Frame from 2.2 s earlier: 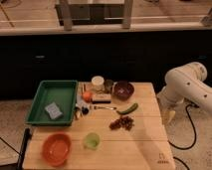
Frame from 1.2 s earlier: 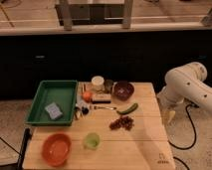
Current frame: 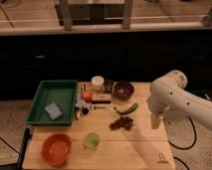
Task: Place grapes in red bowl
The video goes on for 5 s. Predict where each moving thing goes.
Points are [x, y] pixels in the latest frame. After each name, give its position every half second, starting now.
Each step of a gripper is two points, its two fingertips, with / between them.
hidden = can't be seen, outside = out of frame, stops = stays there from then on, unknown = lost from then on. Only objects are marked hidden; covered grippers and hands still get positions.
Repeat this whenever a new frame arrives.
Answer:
robot's right gripper: [155, 128]/[149, 104] [147, 130]/[140, 107] [144, 132]/[136, 109] [142, 133]/[133, 111] [140, 133]/[130, 112] [139, 133]/[128, 113] [138, 133]/[126, 114] [137, 134]/[125, 114] [137, 134]/[125, 115] stops

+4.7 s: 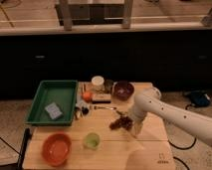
bunch of red grapes: [122, 123] [122, 123] [122, 123] [122, 123] [122, 124] [121, 126] [122, 125] [121, 124] [116, 122] [111, 121] [105, 121]
robot's right gripper: [136, 134]/[124, 115] [136, 134]/[123, 116] [135, 134]/[122, 116] [133, 134]/[122, 116] [133, 134]/[122, 117] [131, 132]/[124, 120] [128, 124]/[127, 122] [125, 122]/[124, 120] [120, 120]/[119, 119] [116, 119]/[115, 118] [109, 118]/[108, 117]

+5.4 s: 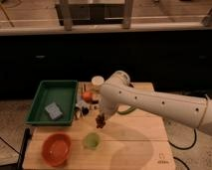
bunch of red grapes: [101, 120] [97, 121] [92, 123] [87, 126] [82, 128] [77, 131] [71, 133] [66, 134] [62, 135] [59, 135] [58, 134]
robot's right gripper: [104, 119]/[103, 117] [100, 119]/[99, 118] [94, 121]/[93, 120] [90, 123]/[88, 122] [84, 125]/[83, 125] [78, 128]/[77, 127] [71, 130]/[69, 130] [66, 132]/[64, 132] [62, 133]/[60, 133] [59, 134]/[57, 134] [58, 133]/[56, 133]

